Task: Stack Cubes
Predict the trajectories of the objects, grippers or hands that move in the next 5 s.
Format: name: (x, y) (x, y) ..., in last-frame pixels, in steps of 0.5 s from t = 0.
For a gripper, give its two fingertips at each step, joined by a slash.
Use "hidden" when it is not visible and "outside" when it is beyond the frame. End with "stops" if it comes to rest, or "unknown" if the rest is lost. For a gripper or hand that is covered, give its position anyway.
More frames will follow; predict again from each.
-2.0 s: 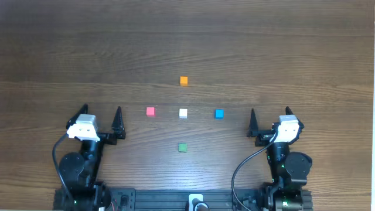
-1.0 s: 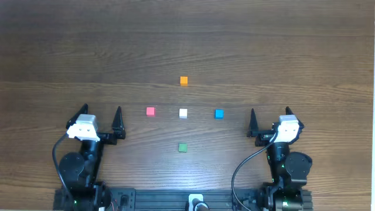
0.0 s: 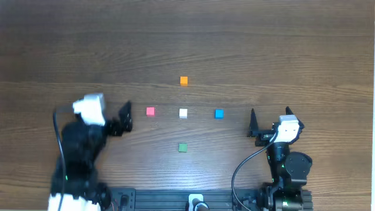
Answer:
robot's left gripper: (103, 100)/(131, 100) (139, 90)/(166, 90) (143, 106)/(169, 104) (140, 111)/(165, 109) (145, 112)/(160, 111) (150, 110)/(154, 109) (170, 99)/(175, 99) (184, 106)/(189, 106) stops

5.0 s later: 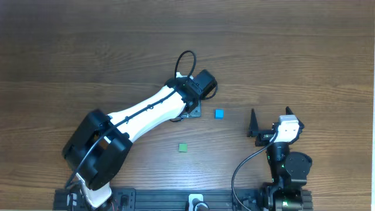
robot's left gripper: (183, 108)/(188, 108) (183, 109)/(188, 109) (181, 109)/(191, 109) (179, 103)/(197, 102) (178, 76)/(195, 74) (178, 80)/(194, 78) (180, 82)/(194, 80) (185, 81)/(190, 80) (182, 80)/(187, 79) (186, 99)/(192, 98) (183, 104)/(189, 103)

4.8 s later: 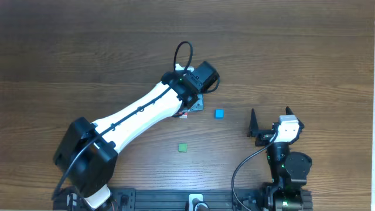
robot's left gripper: (185, 101)/(190, 101) (181, 106)/(187, 106) (183, 106)/(189, 106) (184, 107)/(189, 106) (183, 108)/(188, 107) (183, 108)/(188, 107) (182, 108)/(189, 107) (179, 108)/(193, 106) (150, 74)/(175, 63) (74, 49)/(102, 30) (69, 79)/(102, 75)

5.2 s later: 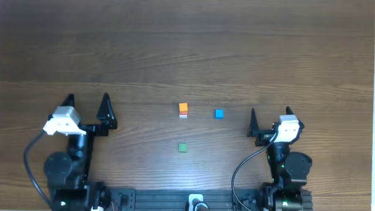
robot's left gripper: (74, 94)/(107, 93) (77, 104)/(108, 101) (81, 108)/(111, 104) stops
robot's right gripper: (254, 110)/(285, 108) (254, 110)/(285, 108) (254, 110)/(285, 108) (254, 110)/(285, 108) (256, 107)/(288, 106) (241, 102)/(269, 95) (196, 105)/(221, 97) (173, 139)/(201, 133) (173, 149)/(200, 149) (174, 148)/(196, 149) (179, 148)/(192, 149)

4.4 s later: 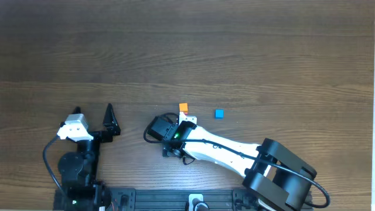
robot's right gripper: (172, 148)/(198, 149) (178, 148)/(193, 149) (179, 149)/(188, 149) (180, 149)/(186, 149) (186, 146)/(190, 146) (185, 107)/(189, 107) (182, 108)/(186, 108) (183, 106)/(187, 106) (182, 106)/(186, 106) (177, 107)/(189, 106) (176, 96)/(205, 95)

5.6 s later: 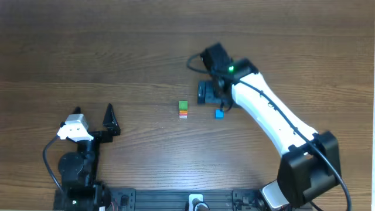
robot's right gripper: (204, 99)/(232, 101) (206, 116)/(230, 117) (209, 114)/(229, 115) (214, 114)/(225, 114) (217, 113)/(222, 113) (215, 103)/(219, 103) (188, 100)/(193, 99) (182, 104)/(187, 104) (181, 103)/(185, 103) (180, 103)/(185, 102) (177, 102)/(189, 102)

